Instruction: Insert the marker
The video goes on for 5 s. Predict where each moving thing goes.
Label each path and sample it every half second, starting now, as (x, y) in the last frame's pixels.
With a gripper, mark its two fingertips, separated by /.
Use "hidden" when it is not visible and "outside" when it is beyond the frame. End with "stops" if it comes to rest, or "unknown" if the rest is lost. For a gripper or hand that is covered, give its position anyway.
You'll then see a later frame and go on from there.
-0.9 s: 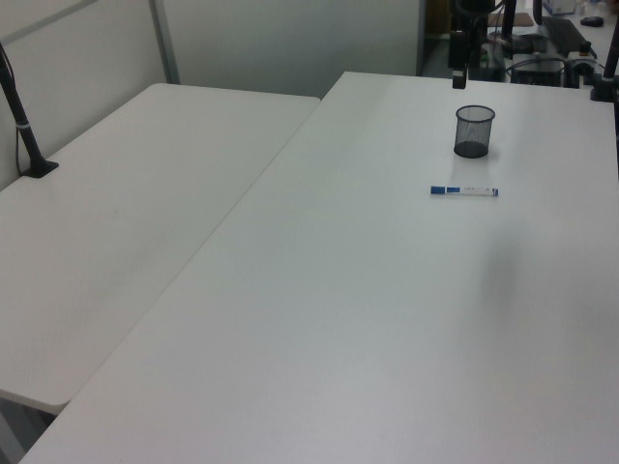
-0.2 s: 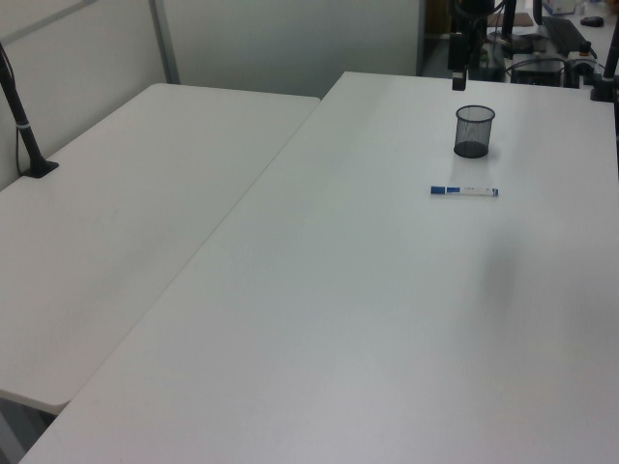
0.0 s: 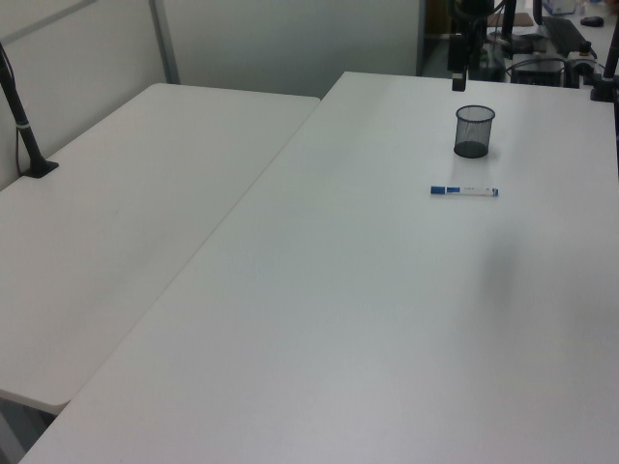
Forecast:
blue and white marker: (464, 191) (464, 191) (464, 191) (464, 191) (464, 191) (464, 192) (456, 178) (438, 138) (441, 91) (453, 85) (467, 118)
gripper: (473, 69)/(459, 90) (474, 85)/(461, 105) (461, 122)/(453, 141) (454, 167)/(448, 186) (451, 183)/(449, 192) (450, 189)/(449, 195) (445, 185)/(443, 190) (424, 132)/(422, 136) (429, 80)/(425, 84) (443, 75)/(439, 78) (455, 87)/(451, 92)

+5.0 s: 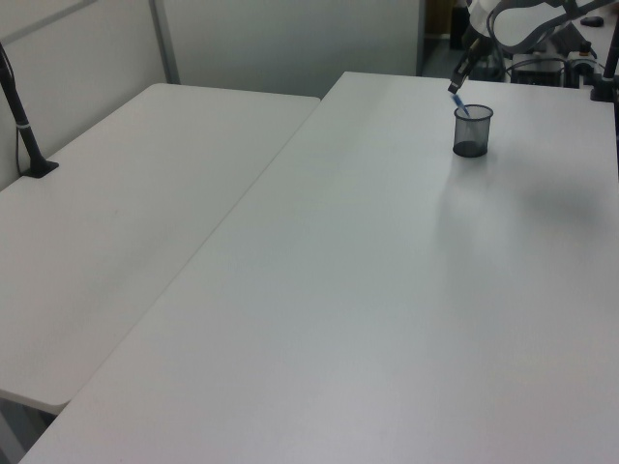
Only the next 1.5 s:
gripper: (455, 87)/(451, 92) (455, 80)/(443, 94) (421, 85)/(407, 103) (449, 76)/(439, 96)

